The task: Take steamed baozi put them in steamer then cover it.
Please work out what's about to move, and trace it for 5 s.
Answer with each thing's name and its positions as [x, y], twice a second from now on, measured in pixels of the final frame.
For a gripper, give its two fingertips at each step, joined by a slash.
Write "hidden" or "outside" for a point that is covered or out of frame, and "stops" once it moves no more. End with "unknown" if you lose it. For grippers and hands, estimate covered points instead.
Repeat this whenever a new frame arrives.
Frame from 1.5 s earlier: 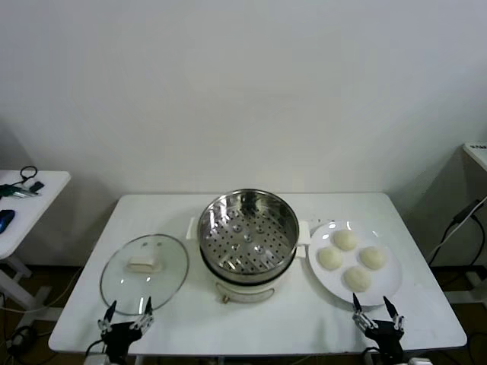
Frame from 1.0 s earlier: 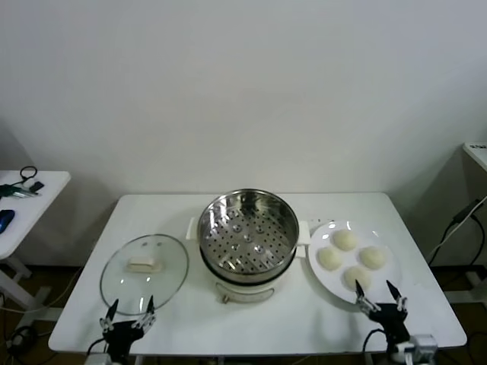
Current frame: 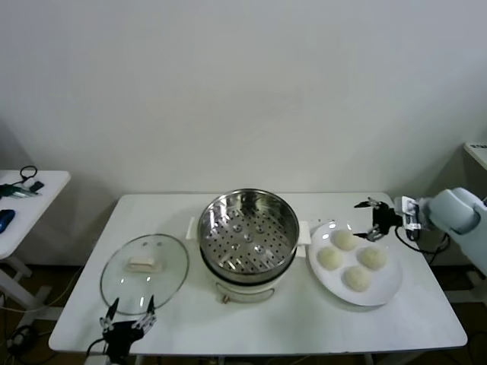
white baozi: [345, 240] [345, 240] [345, 240] [343, 240] [340, 220] [298, 196] [264, 201] [253, 215] stops
robot's right gripper: [357, 225]/[359, 252] [357, 235]/[361, 258] [349, 239]/[352, 262] [346, 243]/[348, 261] [336, 216]/[342, 233] [279, 186]/[297, 200] [249, 216]/[270, 221] [243, 221]/[263, 225] [241, 216]/[268, 222] [284, 183]/[307, 203] [338, 222]/[349, 247]

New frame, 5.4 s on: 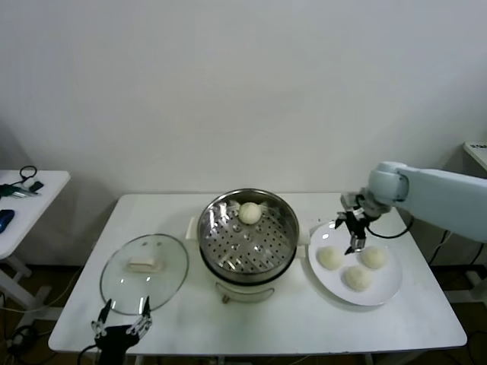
white baozi: [330, 258] [330, 258] [330, 256] [297, 233] [264, 209] [237, 206] [230, 224] [225, 235] stops
robot's right gripper: [339, 246]/[347, 271] [332, 256]/[337, 281] [334, 258]/[337, 278] [332, 227]/[336, 246] [275, 184]/[278, 206] [238, 214]/[241, 235] [231, 232]/[233, 253] [234, 223]/[239, 251] [308, 210]/[316, 237] [354, 255]/[363, 283] [362, 274]/[369, 302]

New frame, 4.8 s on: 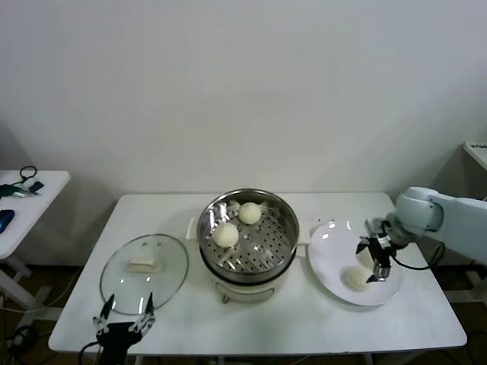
white baozi: [357, 278] [357, 277] [356, 277] [348, 256] [321, 217] [270, 221] [254, 253] [247, 260] stops
robot's right gripper: [361, 269]/[369, 297] [359, 275]/[366, 303] [356, 279]/[362, 301] [350, 264]/[357, 283] [310, 202]/[325, 219] [256, 231]/[278, 240] [243, 260]/[265, 265] [234, 262]/[264, 267] [274, 220]/[300, 239] [353, 224]/[367, 250] [376, 246]/[385, 272]

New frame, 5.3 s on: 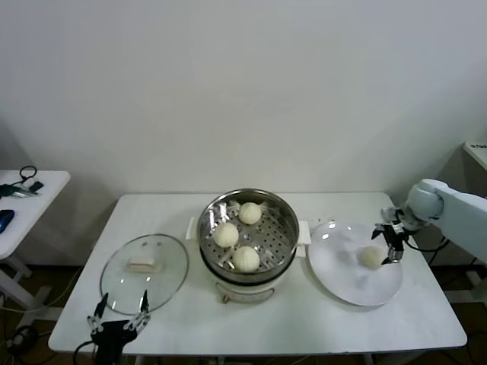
white baozi: [373, 257] [373, 257] [374, 245] [327, 195] [285, 211] [269, 228] [269, 235] stops
robot's left gripper: [110, 307]/[147, 303] [109, 307]/[147, 303] [112, 305]/[150, 302] [114, 302]/[151, 300] [109, 302]/[147, 299] [109, 303]/[146, 300] [108, 303]/[146, 300] [105, 299]/[143, 296] [107, 284]/[144, 283] [102, 278]/[139, 280] [78, 265]/[111, 274]
robot's right gripper: [376, 254]/[384, 279] [373, 258]/[380, 280] [372, 246]/[378, 266] [322, 195]/[328, 216] [276, 206]/[281, 228] [275, 230]/[279, 252] [272, 227]/[277, 254] [277, 176]/[271, 203] [335, 153]/[315, 174] [381, 193]/[356, 205] [379, 260]/[352, 267]

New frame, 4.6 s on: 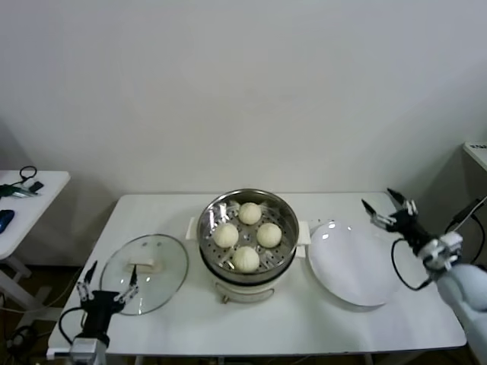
glass lid with white handle: [145, 275] [145, 275] [145, 275] [145, 275] [144, 275] [144, 275] [136, 269] [124, 244] [159, 226] [216, 224] [254, 226]
robot's left gripper: [97, 276]/[135, 279] [86, 265]/[114, 276] [120, 273]/[132, 287] [131, 267]/[137, 282] [135, 260]/[141, 274] [138, 265]/[140, 271] [136, 266]/[137, 268] [103, 233]/[104, 235] [137, 210]/[139, 212] [206, 210]/[207, 212] [243, 212]/[243, 213]
robot's right gripper: [383, 209]/[357, 219] [376, 267]/[349, 273] [367, 286]/[340, 292] [369, 292]/[341, 297] [373, 294]/[344, 299] [373, 294]/[345, 299] [374, 293]/[346, 297] [375, 294]/[346, 298] [374, 292]/[345, 296] stops

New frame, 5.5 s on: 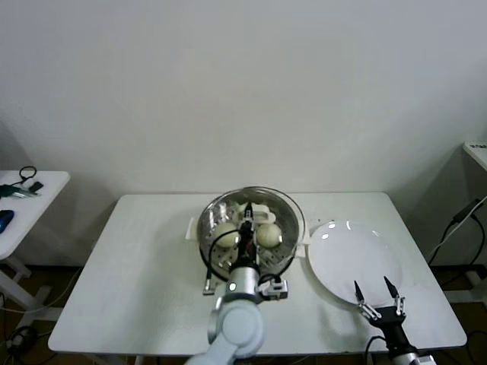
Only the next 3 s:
robot's left gripper: [249, 215]/[250, 217] [247, 217]/[247, 219] [244, 218]/[245, 220] [246, 216]/[248, 227] [228, 213]/[239, 235] [158, 227]/[188, 243] [125, 269]/[158, 273]

